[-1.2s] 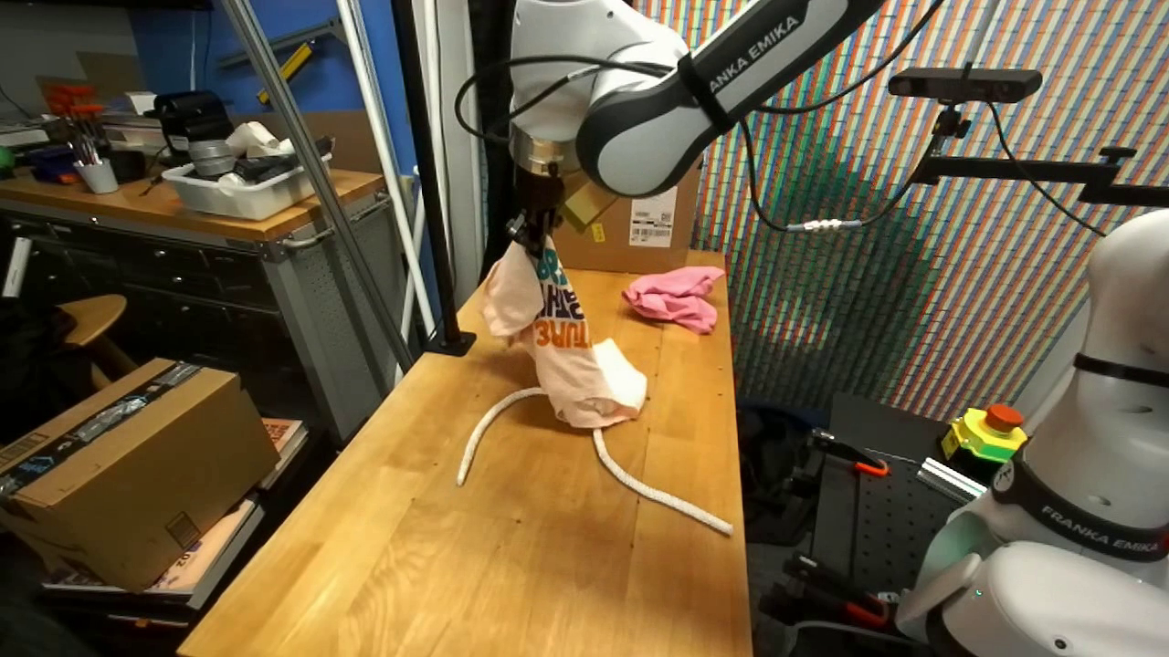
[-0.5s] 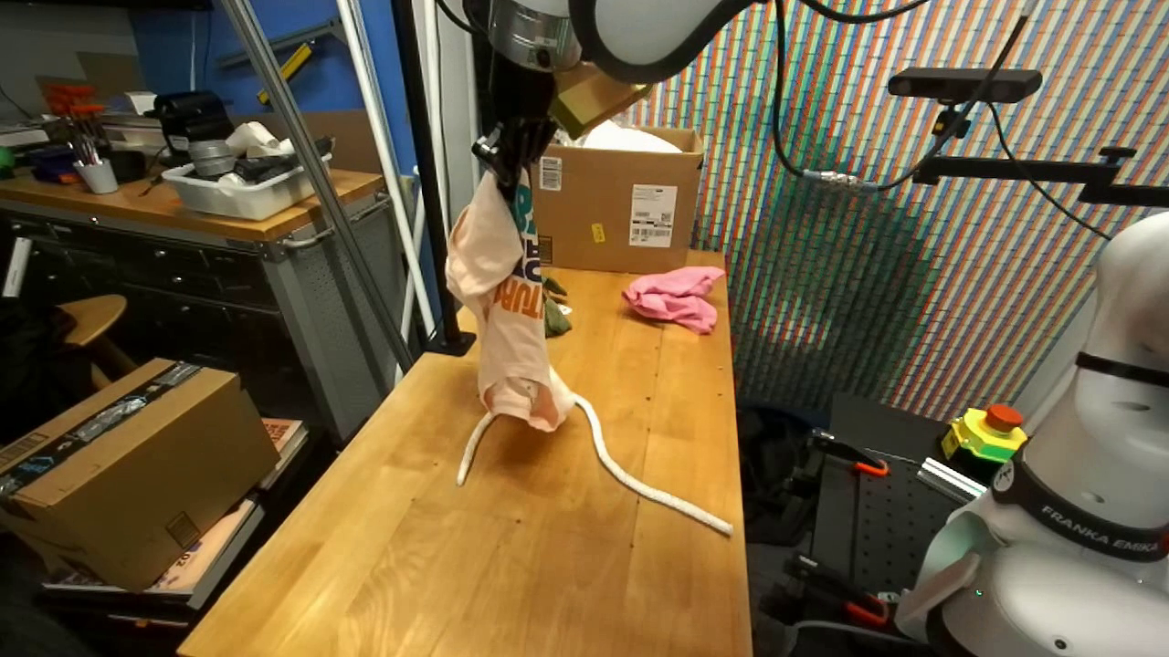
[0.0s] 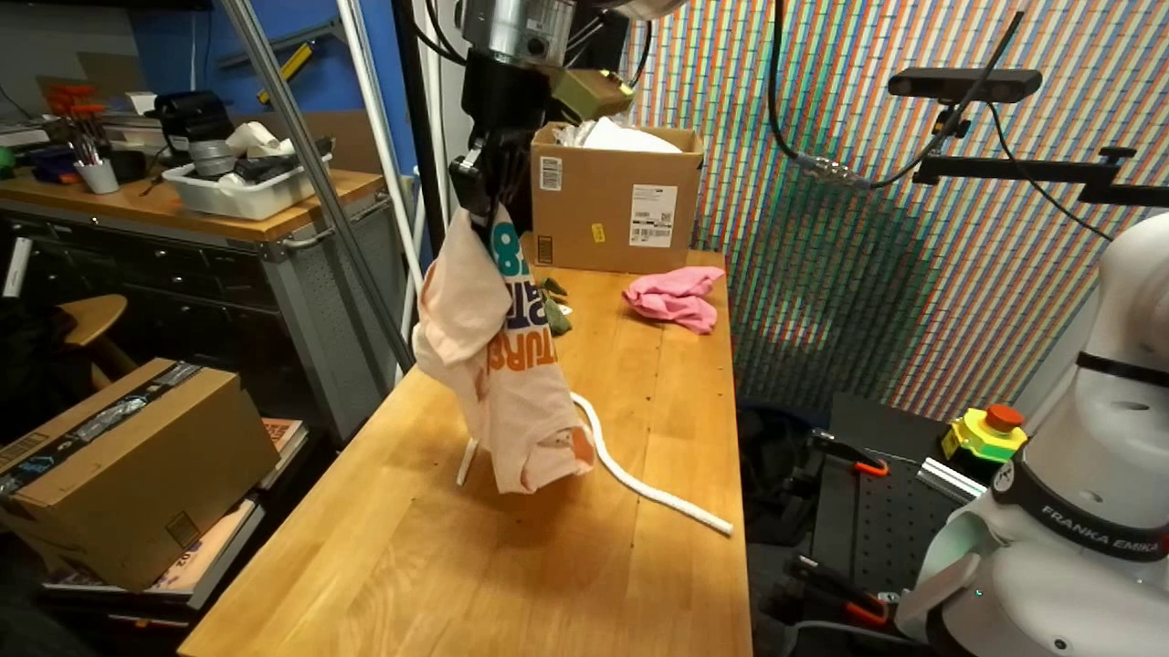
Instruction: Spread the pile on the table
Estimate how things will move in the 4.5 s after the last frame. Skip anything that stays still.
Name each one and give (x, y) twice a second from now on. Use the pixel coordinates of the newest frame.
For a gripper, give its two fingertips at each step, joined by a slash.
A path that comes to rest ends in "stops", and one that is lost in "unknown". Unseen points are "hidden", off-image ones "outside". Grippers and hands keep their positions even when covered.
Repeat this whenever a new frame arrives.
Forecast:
peach printed shirt: (499, 352) (515, 412) (518, 456) (518, 497) (517, 538) (517, 558) (517, 574) (517, 589) stops
gripper: (482, 241)/(481, 241) (495, 311)/(495, 312) (506, 357)/(506, 358) (495, 404)/(495, 404) (500, 448)/(500, 447) (487, 444)/(498, 436) (491, 422)/(502, 418) (502, 399)/(501, 420) (542, 344)/(536, 375) (602, 257)/(599, 286)

